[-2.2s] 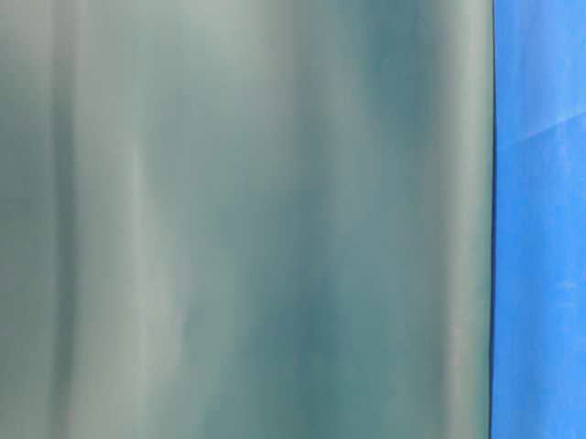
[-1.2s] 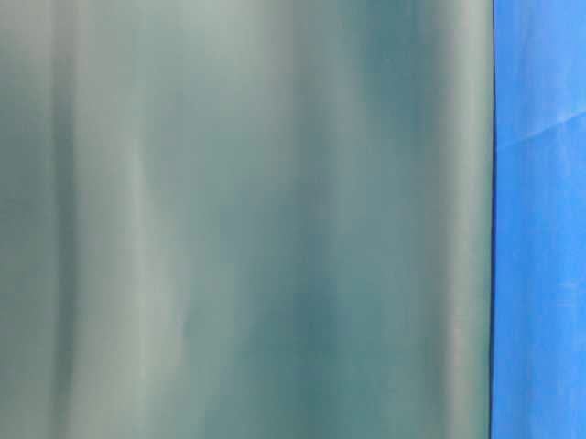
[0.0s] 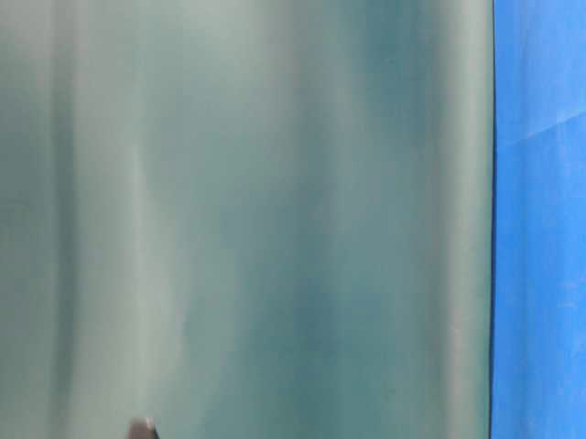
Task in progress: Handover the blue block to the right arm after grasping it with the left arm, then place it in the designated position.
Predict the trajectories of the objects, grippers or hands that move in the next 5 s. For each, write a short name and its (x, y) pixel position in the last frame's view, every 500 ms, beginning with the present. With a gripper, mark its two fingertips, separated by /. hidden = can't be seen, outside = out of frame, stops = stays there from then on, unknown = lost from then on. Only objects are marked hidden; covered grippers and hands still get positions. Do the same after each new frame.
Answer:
left gripper: (103, 437)/(141, 421) (133, 320)/(172, 297) (204, 280)/(229, 266) (236, 289)/(257, 270) (288, 306)/(298, 282) (330, 315)/(329, 290) (332, 318)/(331, 292) (334, 320)/(332, 293) (386, 322)/(372, 296) (428, 322)/(405, 297) outside

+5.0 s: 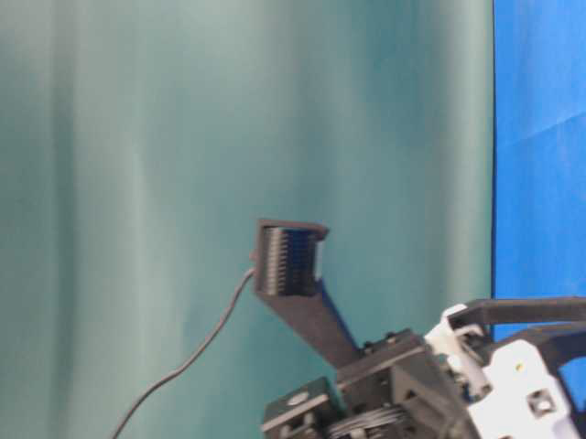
blue block: hidden hidden hidden hidden hidden (504, 354) (336, 348) (281, 350) (270, 350) (268, 349) (227, 330)
left gripper: outside outside outside outside outside (538, 364)/(521, 338) (382, 355)/(355, 332) (324, 357)/(304, 336) (313, 358)/(293, 337) (312, 356)/(292, 335) (262, 327)/(258, 309)

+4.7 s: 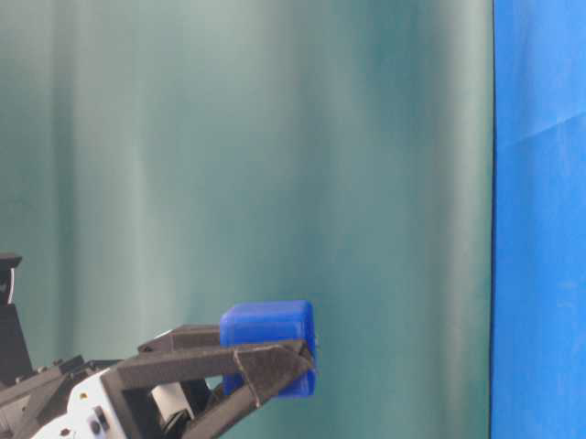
blue block: (267, 348) (204, 320) (128, 312) (86, 325) (81, 325) (76, 325) (77, 325) (79, 326) stops
left gripper: (311, 355)/(291, 335) (234, 311)/(239, 295) (143, 292)/(167, 277) (93, 305)/(125, 287) (87, 304)/(121, 288) (82, 303)/(116, 286) (83, 304)/(117, 287) (84, 305)/(118, 288) stops

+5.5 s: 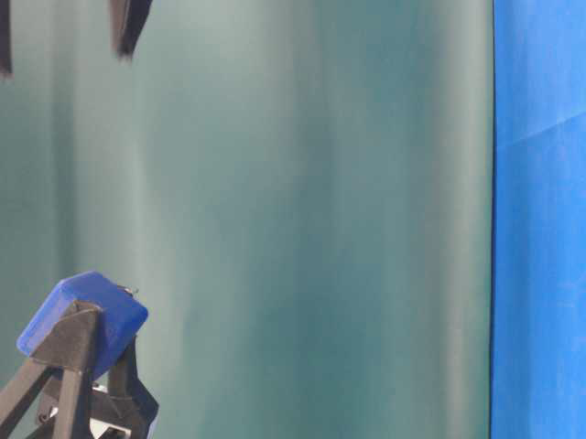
blue block: (82, 327) (86, 329) (88, 330) (86, 331) (74, 333) (75, 333) (76, 316) (70, 240) (63, 164) (63, 146) (66, 139)
left gripper: (88, 305)/(122, 289) (91, 307)/(125, 291) (93, 308)/(127, 292) (92, 310)/(126, 293) (82, 312)/(117, 294) (84, 313)/(121, 294) (86, 321)/(135, 297) (80, 348)/(130, 318) (73, 375)/(125, 338) (75, 382)/(127, 344) (77, 383)/(129, 345)
right gripper: (124, 57)/(6, 75) (122, 233)/(6, 249) (144, 333)/(28, 350) (157, 356)/(45, 374) (146, 361)/(48, 377) (148, 361)/(48, 376) (151, 343)/(51, 360) (142, 266)/(49, 288) (133, 188)/(47, 215) (107, 170)/(78, 191) (89, 164)/(106, 177)

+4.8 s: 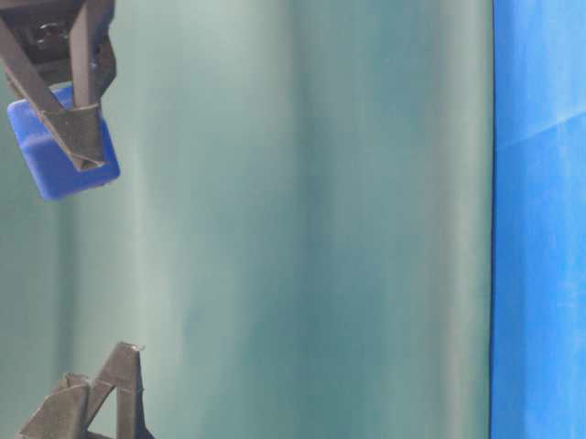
blue block: (64, 143) (69, 133) (75, 132) (77, 130) (100, 119) (163, 87) (197, 75) (275, 112) (425, 193) (561, 264) hidden
right gripper: (90, 167)/(101, 183) (87, 158)/(114, 167) (96, 157)/(120, 166) (98, 156)/(122, 164) (125, 143)/(142, 151) (196, 105)/(185, 117) (235, 92)/(214, 104) (325, 128)/(294, 137) (475, 211)/(448, 211) (584, 289)/(584, 282) outside

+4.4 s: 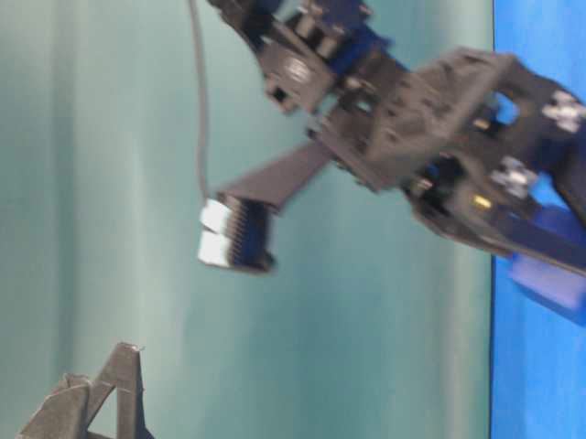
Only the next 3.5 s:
right gripper: (584, 289)/(584, 282) outside outside outside outside outside outside (227, 83)/(222, 79)

